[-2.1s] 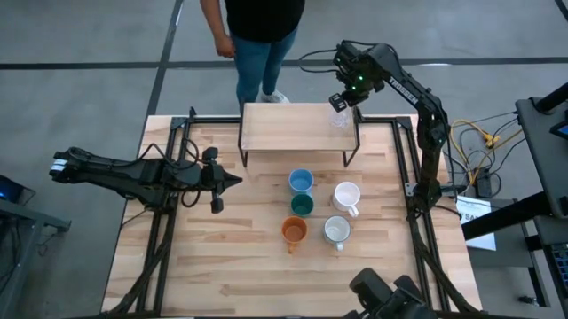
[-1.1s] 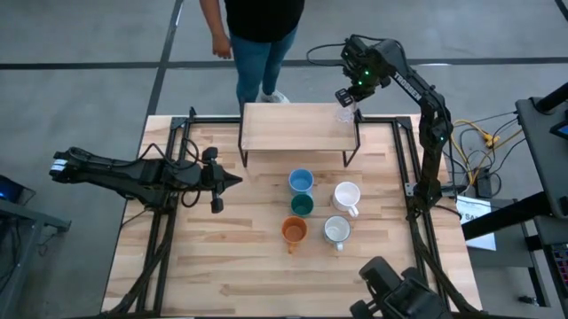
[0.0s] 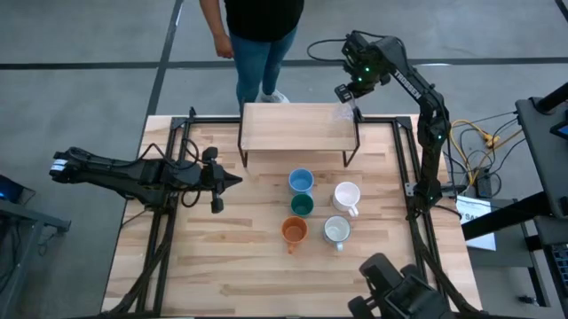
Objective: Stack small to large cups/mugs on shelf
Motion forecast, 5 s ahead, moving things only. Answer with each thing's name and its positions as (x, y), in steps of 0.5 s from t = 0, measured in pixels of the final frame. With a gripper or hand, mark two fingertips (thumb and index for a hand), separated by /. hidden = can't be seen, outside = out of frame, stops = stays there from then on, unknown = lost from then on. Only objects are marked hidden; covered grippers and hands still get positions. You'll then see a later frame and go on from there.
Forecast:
robot's left gripper: (243, 178)/(243, 178) (243, 178)/(243, 178) (243, 178)/(243, 178) (243, 178)/(243, 178) (243, 179)/(243, 179) (242, 178)/(242, 178) (238, 177)/(238, 177) (237, 171)/(237, 171) (238, 161)/(238, 161) stops
robot's right gripper: (354, 98)/(354, 98) (351, 100)/(351, 100) (350, 101)/(353, 100) (347, 94)/(351, 92) (331, 82)/(334, 81) (312, 115)/(313, 113) (381, 129)/(382, 125) (406, 135)/(407, 132) (398, 146)/(399, 144) (372, 191)/(371, 189) (359, 207)/(358, 204)

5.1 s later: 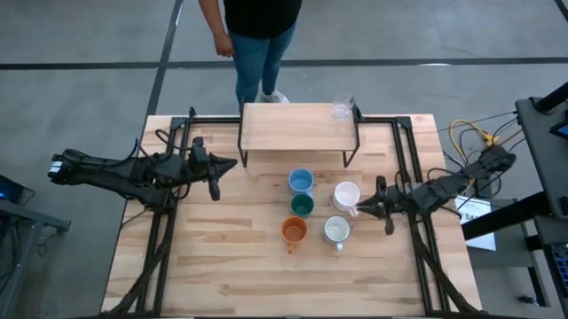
robot's left gripper: (236, 159)/(236, 159) (237, 161)/(237, 161) (238, 161)/(238, 161) (239, 161)/(239, 161) (256, 182)/(256, 182) (265, 170)/(264, 172) (284, 179)/(279, 185) (298, 174)/(294, 178) (298, 181)/(294, 184) stops
robot's right gripper: (356, 208)/(356, 206) (355, 190)/(355, 188) (380, 158)/(381, 157) (381, 184)/(380, 182) (379, 192)/(378, 190) stops

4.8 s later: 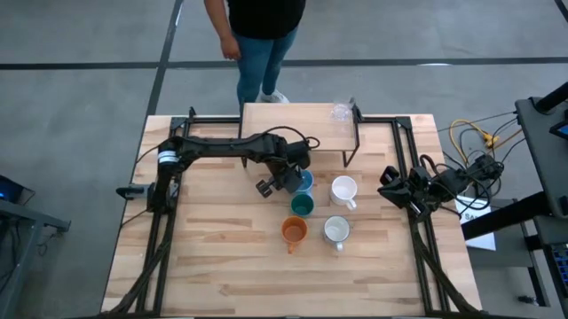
blue mug: (301, 183) (300, 183) (299, 182) (297, 182) (295, 181) (291, 170) (287, 151) (283, 132) (275, 121) (266, 111) (262, 107)
robot's left gripper: (295, 183)/(292, 186) (296, 184)/(292, 187) (297, 185)/(293, 188) (290, 185)/(290, 186) (286, 185)/(286, 185) (284, 185)/(284, 185) (285, 164)/(285, 164) (275, 138)/(275, 138) (264, 124)/(264, 124) (256, 112)/(256, 112) (253, 112)/(253, 112)

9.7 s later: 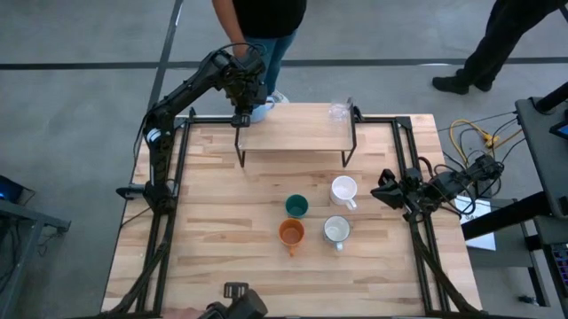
operator's left hand: (204, 314)/(193, 308) (208, 312)/(198, 305) (212, 310)/(202, 303) (215, 305)/(202, 301) (214, 306)/(201, 303) (212, 308)/(199, 305) outside outside outside outside outside
robot's left gripper: (251, 111)/(251, 111) (252, 112)/(252, 113) (251, 110)/(251, 114) (251, 105)/(251, 110) (251, 104)/(251, 108) (246, 98)/(246, 103) (224, 93)/(225, 99) (218, 120)/(219, 125) (218, 147)/(219, 152) (226, 157)/(226, 161) (234, 132)/(233, 137)
robot's right gripper: (372, 193)/(371, 192) (371, 193)/(370, 192) (371, 194)/(370, 192) (371, 194)/(370, 192) (370, 195)/(369, 193) (370, 193)/(369, 191) (382, 169)/(382, 168) (400, 142)/(400, 141) (420, 126)/(420, 124) (429, 119)/(429, 117) (427, 106)/(429, 103)

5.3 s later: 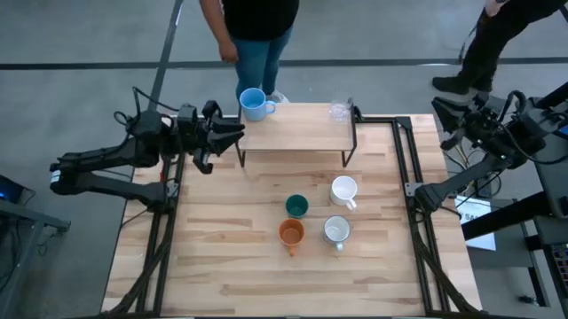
bystander's hand: (238, 58)/(233, 63) (245, 81)/(240, 87) (258, 87)/(254, 93) (293, 44)/(289, 52) (310, 36)/(306, 44) (324, 60)/(317, 70) (336, 61)/(329, 70) (331, 52)/(325, 60) (327, 42)/(321, 51) stops
robot's left gripper: (239, 123)/(238, 128) (240, 132)/(237, 138) (228, 132)/(225, 139) (219, 131)/(215, 138) (220, 120)/(218, 128) (214, 116)/(211, 123) (211, 112)/(208, 120) (217, 123)/(215, 131) (186, 127)/(185, 134) (161, 139)/(158, 144) (172, 152)/(170, 156)
robot's right gripper: (430, 100)/(432, 98) (431, 98)/(433, 96) (432, 99)/(433, 97) (431, 96)/(432, 94) (442, 86)/(443, 84) (441, 86)/(442, 85) (443, 85)/(444, 84) (435, 89)/(436, 88) (413, 107)/(415, 105) (421, 103)/(423, 102) (401, 142)/(403, 141)

